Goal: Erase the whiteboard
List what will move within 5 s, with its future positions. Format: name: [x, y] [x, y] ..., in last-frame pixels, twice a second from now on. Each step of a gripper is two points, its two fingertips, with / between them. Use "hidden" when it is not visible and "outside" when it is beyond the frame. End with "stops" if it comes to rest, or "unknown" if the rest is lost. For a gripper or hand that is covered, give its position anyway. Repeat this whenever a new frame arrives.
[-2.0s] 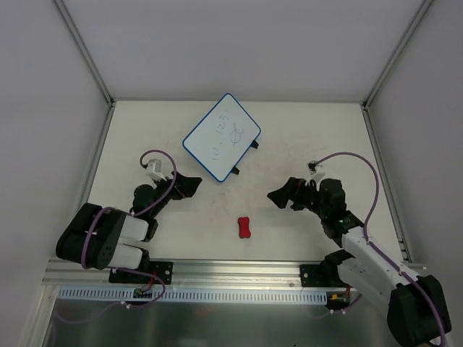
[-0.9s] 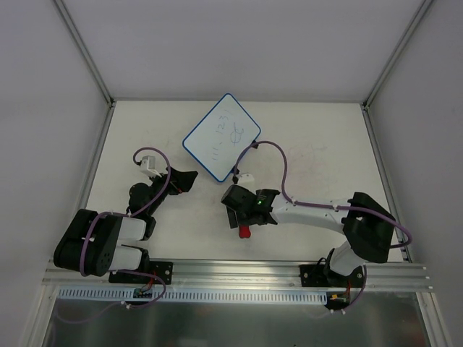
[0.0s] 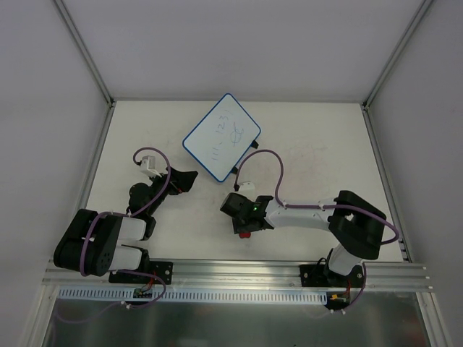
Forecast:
red bone-shaped eraser: [245, 228] [245, 228] [245, 225] hidden hidden [223, 155] [217, 155] [214, 152] [211, 151] [208, 153] [208, 155]
robot's left gripper: [182, 173]/[196, 171] [182, 173]/[196, 171] [185, 171]/[199, 168] [190, 160]/[202, 158] [194, 150]/[202, 148] [192, 148]/[196, 147] [192, 148]/[197, 146] [193, 147]/[196, 146] stops
robot's right gripper: [238, 228]/[248, 227] [239, 228]/[245, 227] [240, 223]/[246, 222] [243, 195]/[249, 194] [239, 172]/[245, 171] [222, 156]/[228, 155] [213, 155]/[219, 153] [211, 152]/[217, 150] [208, 150]/[214, 148] [206, 152]/[211, 150] [204, 153]/[209, 152]

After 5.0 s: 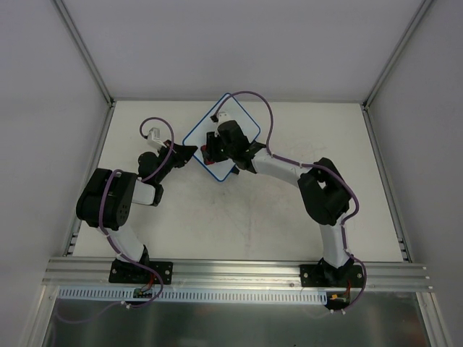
red bone-shaped eraser: [207, 155] [220, 153] [227, 154] [210, 161] [210, 161] [218, 161] [219, 156] [217, 150] [224, 145] [237, 145] [234, 147]
robot's right gripper: [204, 154]/[209, 153] [217, 152]/[223, 152] [223, 153]/[228, 154] [207, 160]/[212, 160] [207, 161]/[212, 160] [215, 160]/[220, 160] [219, 159]/[223, 159] [212, 147]/[217, 147] [217, 144]/[222, 144] [237, 145]/[241, 147] [234, 146]/[239, 147]

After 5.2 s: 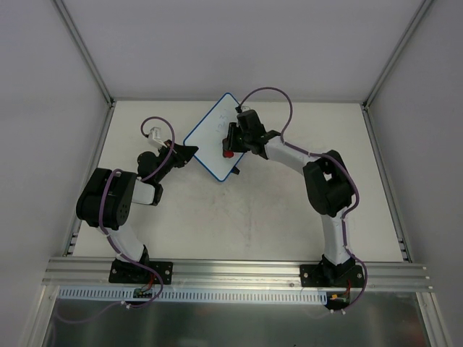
red bone-shaped eraser: [228, 147] [220, 148] [232, 146] [240, 145] [232, 142] [219, 138] [233, 136] [242, 137] [244, 136] [238, 136] [221, 136]
robot's right gripper: [224, 147]/[229, 147] [216, 148]/[221, 147] [229, 143]/[234, 145] [238, 142]/[242, 144] [227, 136]/[231, 137] [212, 136]/[217, 137] [231, 133]/[235, 135] [242, 135]/[246, 137] [242, 134]/[247, 137] [234, 134]/[238, 135] [215, 136]/[220, 136]

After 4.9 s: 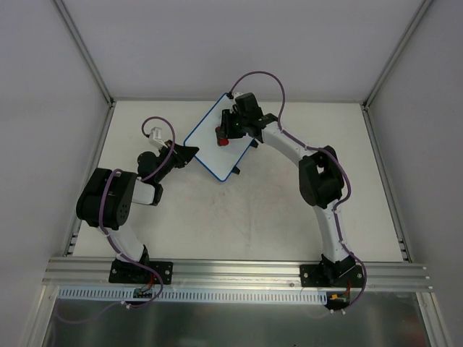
red bone-shaped eraser: [222, 136] [217, 137] [225, 135] [239, 132] [244, 132] [248, 133] [222, 116] [220, 116] [235, 120] [240, 122] [224, 119]
robot's right gripper: [217, 135]/[222, 135] [211, 137]/[216, 136] [213, 133]/[218, 132] [237, 130]/[241, 131] [242, 130]/[246, 133] [246, 131]/[250, 133] [218, 113]/[222, 114] [214, 112]/[218, 113] [235, 119]/[240, 121] [237, 119]/[242, 121] [220, 118]/[225, 119]

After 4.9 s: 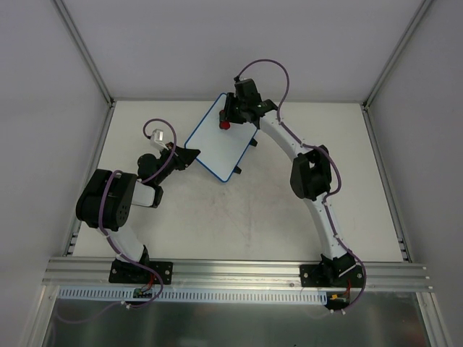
blue-framed whiteboard: [222, 137] [222, 137] [222, 137] [223, 137] [223, 137] [223, 137] [224, 136] [225, 136] [226, 137] [230, 137] [232, 139]
red bone-shaped eraser: [224, 119] [221, 120] [220, 120] [232, 117] [231, 117] [221, 118] [223, 115] [237, 113] [241, 125] [250, 139] [264, 155]
robot's left gripper: [200, 150]/[200, 150] [200, 151]/[200, 151] [200, 151]/[200, 151] [202, 151]/[202, 151] [203, 151]/[203, 151] [203, 151]/[203, 151] [204, 151]/[205, 151] [205, 151]/[205, 151] [205, 151]/[205, 151] [207, 149]/[207, 149] [209, 149]/[210, 149]
robot's right gripper: [221, 118]/[226, 119] [219, 119]/[224, 119] [212, 120]/[217, 120] [233, 115]/[238, 117] [237, 115]/[242, 117] [217, 116]/[222, 116] [220, 112]/[225, 113] [234, 108]/[238, 110] [239, 124]/[244, 126] [245, 133]/[250, 134] [257, 150]/[262, 150]

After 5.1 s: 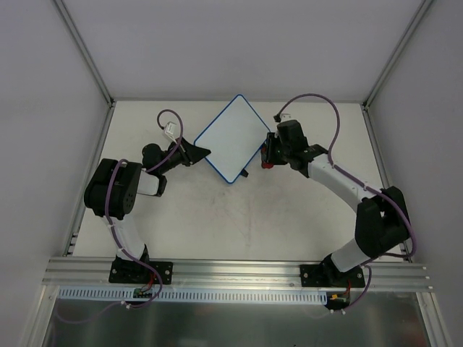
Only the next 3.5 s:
red bone-shaped eraser: [267, 158] [279, 192] [276, 194] stops
robot's left gripper: [210, 150]/[211, 150] [210, 152]/[211, 151] [209, 154]/[212, 153] [204, 159]/[212, 157] [196, 168]/[206, 168] [174, 152]/[191, 156] [162, 180]/[182, 179] [162, 182]/[182, 181]
robot's right gripper: [263, 157]/[269, 157] [276, 190]/[281, 190] [269, 193]/[286, 191] [268, 193]/[287, 190] [270, 192]/[293, 189] [285, 175]/[311, 171] [295, 195]/[320, 194] [293, 191]/[319, 191]

